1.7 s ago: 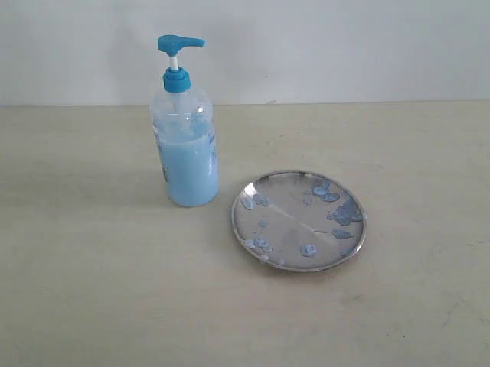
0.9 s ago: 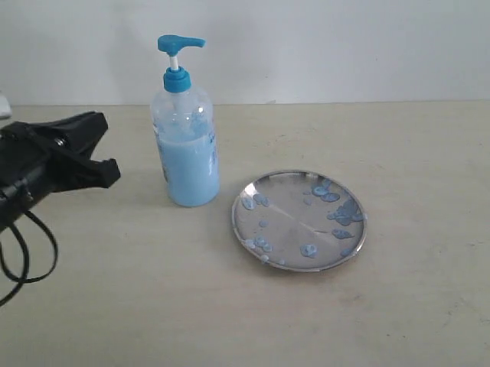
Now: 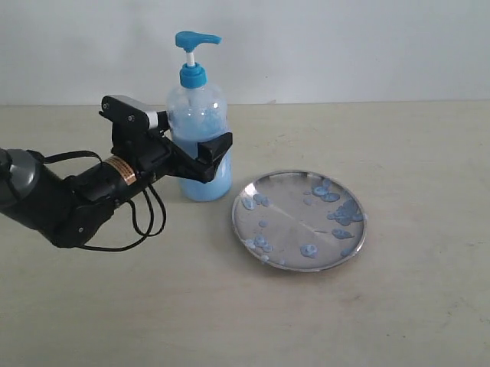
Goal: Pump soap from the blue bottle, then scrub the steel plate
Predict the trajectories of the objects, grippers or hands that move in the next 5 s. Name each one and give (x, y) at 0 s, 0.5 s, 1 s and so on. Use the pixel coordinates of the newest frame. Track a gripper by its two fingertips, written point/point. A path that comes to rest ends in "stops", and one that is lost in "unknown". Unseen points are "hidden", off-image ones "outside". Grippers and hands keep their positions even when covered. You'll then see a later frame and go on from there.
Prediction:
blue soap pump bottle: (199, 131) (206, 130) (214, 129) (217, 130) stops
left gripper: (230, 138)/(205, 119) (239, 138)/(213, 118) (247, 137)/(220, 118) (250, 140)/(224, 119) (249, 144)/(225, 122) (249, 148)/(225, 124) stops
right gripper: outside outside outside outside outside outside outside (224, 54)/(228, 44) (242, 47)/(247, 37) (260, 48)/(266, 37) (258, 58)/(265, 46)

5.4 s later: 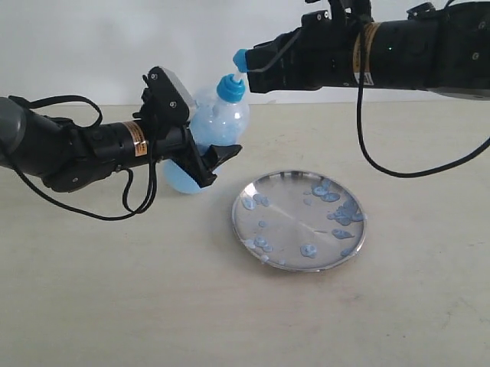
left gripper: (241, 148)/(217, 123) (240, 147)/(216, 123) (243, 138)/(216, 118) (244, 135)/(217, 116) (245, 135)/(216, 116) (243, 119)/(205, 94) (240, 93)/(189, 59) outside outside outside outside
right gripper: (247, 60)/(253, 48) (240, 62)/(248, 50) outside outside (446, 199)/(458, 184) (434, 256)/(447, 244) (433, 258)/(447, 246) (434, 227)/(450, 213) (436, 184)/(455, 167) outside outside

